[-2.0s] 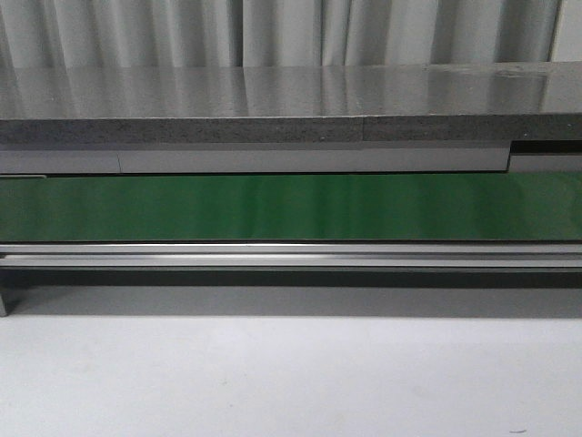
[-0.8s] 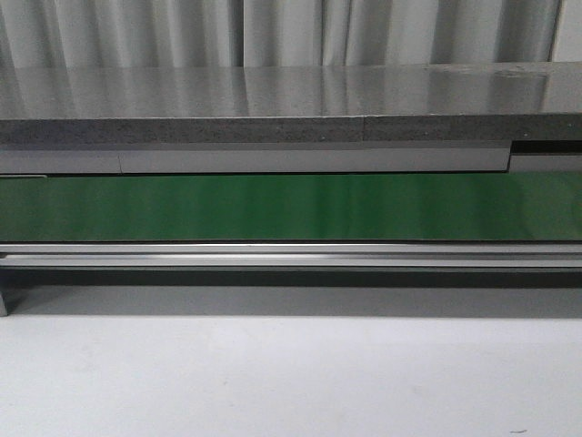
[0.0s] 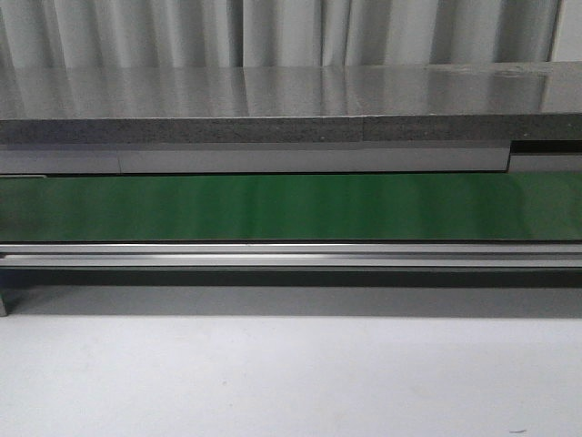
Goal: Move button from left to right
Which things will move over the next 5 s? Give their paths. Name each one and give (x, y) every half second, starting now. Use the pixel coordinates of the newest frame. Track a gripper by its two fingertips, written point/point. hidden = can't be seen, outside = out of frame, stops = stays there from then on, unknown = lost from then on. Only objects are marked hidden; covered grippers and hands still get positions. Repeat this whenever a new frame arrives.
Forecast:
black push button with yellow cap: hidden hidden (4, 192) (51, 198) (91, 199) (132, 199) (174, 199) (217, 199) (260, 198) (303, 198) (346, 197)

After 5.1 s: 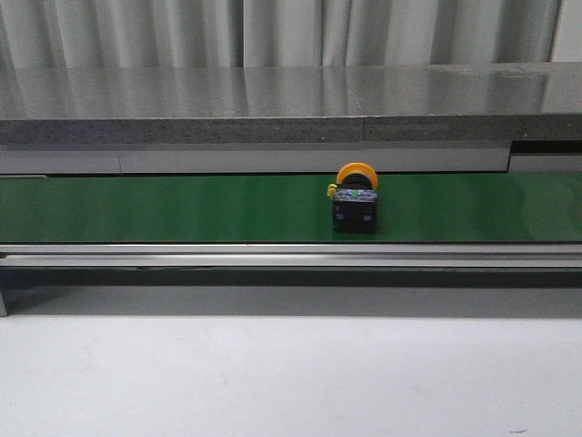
black push button with yellow cap: (355, 197) (399, 197) (437, 197) (469, 197) (501, 197) hidden hidden hidden hidden hidden hidden
robot's right gripper: outside outside (521, 129)/outside (461, 179)/(524, 184) (475, 211)/(520, 211) (514, 102)/(558, 97) outside outside outside outside outside

